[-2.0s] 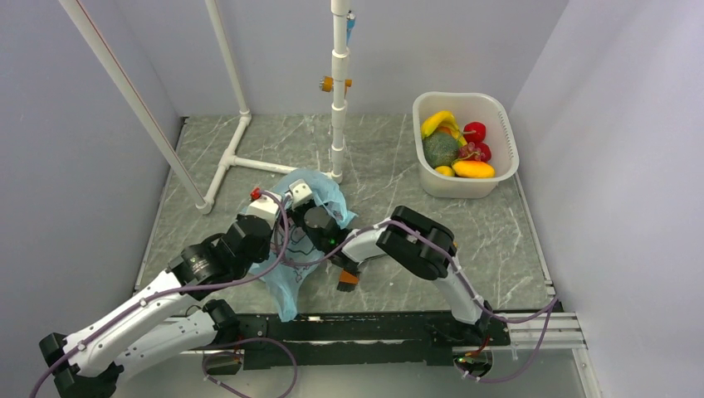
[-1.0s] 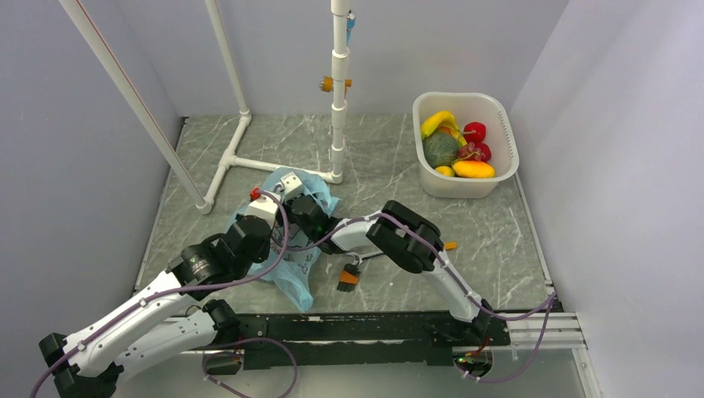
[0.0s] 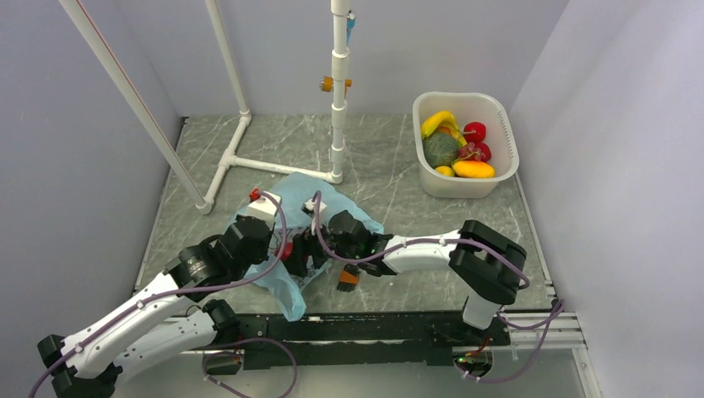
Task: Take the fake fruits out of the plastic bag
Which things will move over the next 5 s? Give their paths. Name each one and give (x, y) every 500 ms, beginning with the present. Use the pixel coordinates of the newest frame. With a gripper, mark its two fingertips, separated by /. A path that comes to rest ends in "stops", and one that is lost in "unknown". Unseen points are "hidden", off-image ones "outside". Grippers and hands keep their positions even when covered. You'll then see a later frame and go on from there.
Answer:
light blue plastic bag: (299, 235) (301, 241) (302, 240) (304, 239) (303, 239) (303, 239) (303, 239) (303, 239) (304, 240) (313, 244) (332, 249)
red fake apple: (288, 251) (298, 271) (346, 215) (415, 166) hidden hidden hidden (470, 139) stops
robot's left gripper: (264, 232)/(264, 232) (262, 231)/(262, 231) (262, 231)/(262, 231) (263, 232)/(263, 232) (263, 232)/(263, 232) (264, 232)/(264, 232) (264, 232)/(264, 232) (264, 232)/(264, 232) (266, 230)/(266, 230) (289, 215)/(289, 215) (289, 239)/(289, 239)
robot's right gripper: (280, 269)/(295, 254) (283, 290)/(297, 270) (332, 227)/(356, 213) (416, 146)/(442, 158) (454, 123)/(473, 139) (459, 134)/(478, 150) (450, 122)/(475, 140) (400, 167)/(430, 175) (353, 225)/(378, 210) (324, 263)/(342, 238) (313, 272)/(335, 250)

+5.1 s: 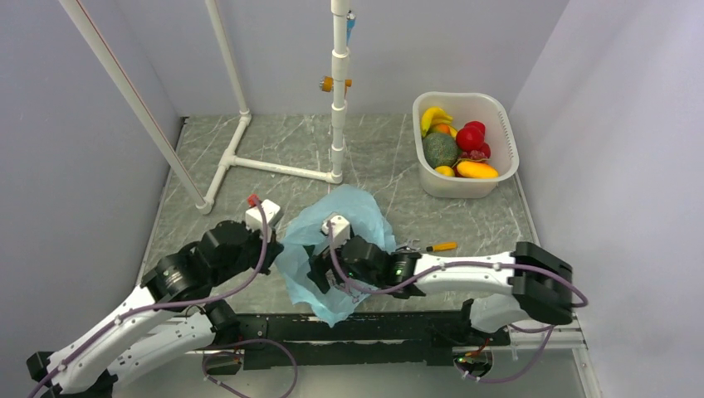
light blue plastic bag: (334, 250) (321, 242) (317, 231) (315, 228) (312, 227) (309, 238) (292, 239) (309, 232) (334, 224) (326, 229) (320, 228)
robot's left gripper: (283, 246)/(283, 246) (268, 239)/(268, 239) (269, 234)/(269, 234) (277, 236)/(277, 236) (275, 232)/(275, 232) (278, 234)/(278, 234) (279, 234)/(279, 234) (282, 233)/(282, 233) (322, 208)/(322, 208) (296, 232)/(296, 232) (285, 227)/(285, 227)
robot's right gripper: (308, 273)/(331, 251) (312, 240)/(343, 225) (302, 262)/(326, 243) (301, 269)/(317, 256) (294, 245)/(309, 234) (270, 259)/(283, 246) (245, 263)/(261, 245) (252, 265)/(268, 249) (280, 234)/(300, 217) (283, 242)/(307, 225) (291, 236)/(312, 222)

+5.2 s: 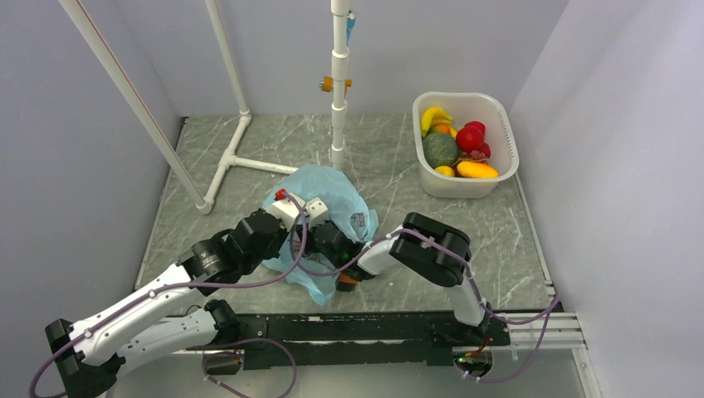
light blue plastic bag: (317, 228) (318, 228) (315, 227) (305, 223) (296, 218) (290, 215) (300, 216) (308, 218) (307, 224) (306, 227) (299, 233)
dark green fake avocado: hidden hidden hidden hidden hidden hidden hidden (312, 236) (313, 255) (329, 246) (317, 272)
robot's left gripper: (280, 227)/(280, 227) (275, 225)/(275, 225) (276, 225)/(276, 225) (277, 226)/(277, 226) (277, 227)/(277, 227) (279, 229)/(279, 229) (281, 230)/(281, 230) (280, 230)/(280, 230) (272, 229)/(272, 229) (268, 226)/(268, 226) (261, 221)/(261, 221)
robot's right gripper: (300, 233)/(314, 224) (300, 223)/(314, 214) (281, 219)/(306, 203) (277, 216)/(302, 201) (271, 212)/(296, 198) (275, 200)/(290, 196) (293, 205)/(309, 199) (310, 237)/(324, 229) (310, 270)/(319, 260) (327, 259)/(335, 248) (325, 266)/(334, 256)

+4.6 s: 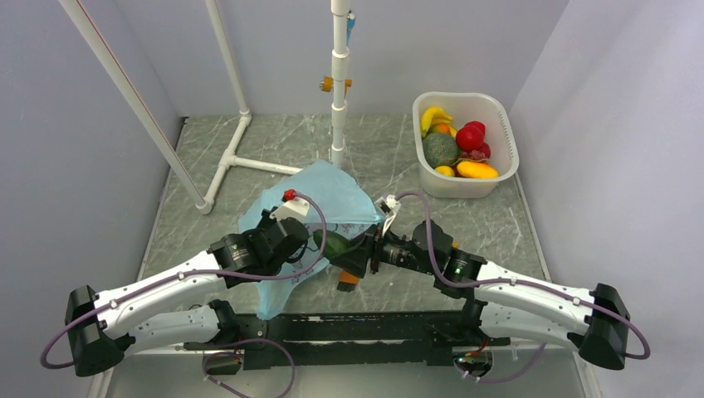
light blue plastic bag: (306, 228) (297, 234) (289, 241) (273, 244) (246, 226) (252, 218) (255, 220) stops
dark green fake avocado: (333, 243) (313, 280) (292, 317) (307, 331) (312, 331) (346, 265) (392, 235) hidden hidden hidden (440, 158)
robot's left gripper: (267, 224)/(267, 224) (259, 220)/(259, 220) (260, 221)/(260, 221) (218, 220)/(218, 220) (226, 217)/(226, 217) (254, 214)/(261, 217) (217, 210)/(257, 214) (209, 214)/(250, 216) (217, 214)/(257, 219) stops
robot's right gripper: (331, 257)/(340, 246) (318, 281)/(327, 271) (300, 329)/(298, 315) (321, 342)/(315, 328) (322, 344)/(320, 332) (347, 270)/(359, 262) (394, 234)/(412, 233) (447, 158)/(465, 167) (443, 161)/(459, 170) (429, 158)/(457, 171) (424, 186)/(456, 192)

